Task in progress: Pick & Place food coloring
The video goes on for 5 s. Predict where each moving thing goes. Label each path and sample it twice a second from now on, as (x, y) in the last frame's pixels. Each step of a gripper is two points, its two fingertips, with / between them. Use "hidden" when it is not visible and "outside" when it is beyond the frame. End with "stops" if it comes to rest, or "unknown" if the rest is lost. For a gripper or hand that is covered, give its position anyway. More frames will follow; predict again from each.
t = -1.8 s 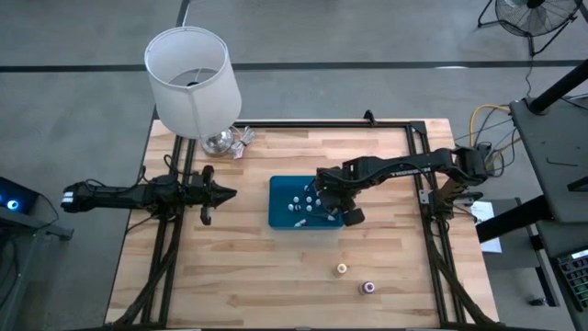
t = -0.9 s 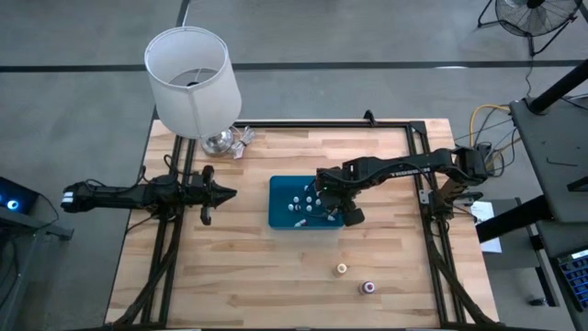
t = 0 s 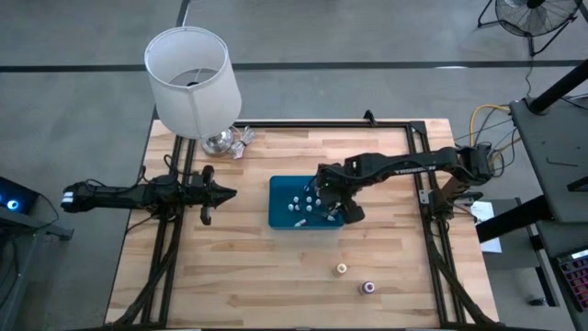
robot's right gripper: (336, 209)/(331, 196) (336, 204)/(330, 191) (340, 211)/(334, 197) (343, 232)/(336, 217) (351, 249)/(343, 235) (362, 270)/(350, 258) (355, 275)/(344, 263) (351, 275)/(340, 264) (349, 274)/(338, 264) (347, 273)/(336, 263) (344, 271)/(339, 266)

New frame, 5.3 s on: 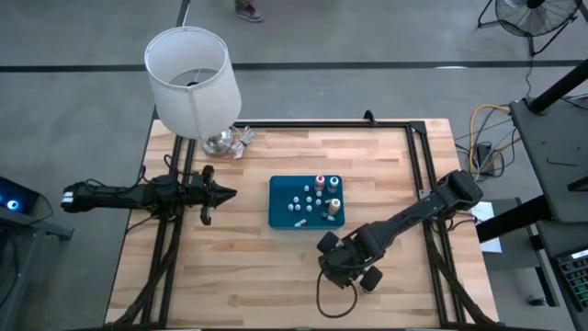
robot's right gripper: (344, 270)/(339, 266) (331, 253)/(326, 247) (320, 221)/(316, 216) (321, 206)/(318, 201) (327, 211)/(324, 206) (323, 215)/(320, 210) (319, 215)/(316, 210) (318, 216)/(315, 211) (320, 219)/(313, 208) (320, 216)/(313, 204) (327, 224)/(320, 211)

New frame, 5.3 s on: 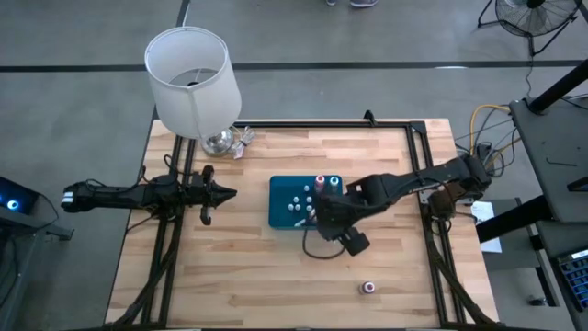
purple food coloring bottle: (367, 288) (367, 288) (367, 288) (367, 288) (367, 288) (367, 288) (367, 288) hidden hidden (352, 269) (335, 244)
robot's right gripper: (331, 236)/(323, 223) (354, 250)/(343, 238) (382, 272)/(368, 261) (392, 291)/(378, 280) (384, 297)/(370, 286) (381, 293)/(368, 283) (379, 292)/(367, 282) (374, 291)/(362, 282) (372, 291)/(367, 287) (369, 280)/(364, 275) (347, 244)/(342, 239)

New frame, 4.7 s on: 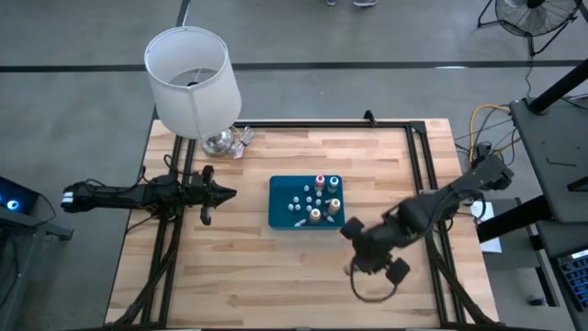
purple food coloring bottle: (352, 269) (324, 227) (304, 198) (300, 186) stops
robot's right gripper: (363, 267)/(358, 262) (334, 229)/(330, 224) (309, 195)/(307, 190) (305, 182)/(303, 176) (304, 183)/(302, 177) (304, 181)/(302, 176) (303, 183)/(301, 178) (301, 184)/(299, 179) (303, 186)/(301, 182) (304, 189)/(300, 180) (302, 187)/(297, 177)

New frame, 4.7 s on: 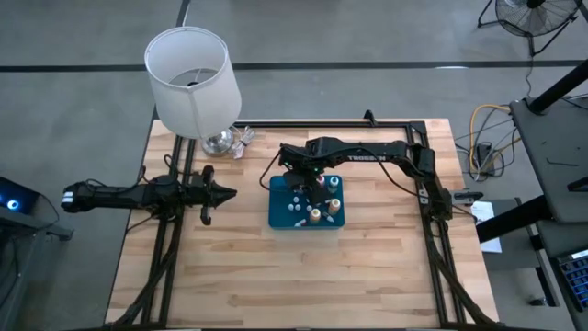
robot's right gripper: (304, 190)/(299, 179) (300, 185)/(295, 174) (304, 170)/(302, 157) (320, 171)/(320, 170) (341, 182)/(341, 182) (359, 185)/(359, 185) (363, 195)/(363, 195) (366, 196)/(366, 196) stops

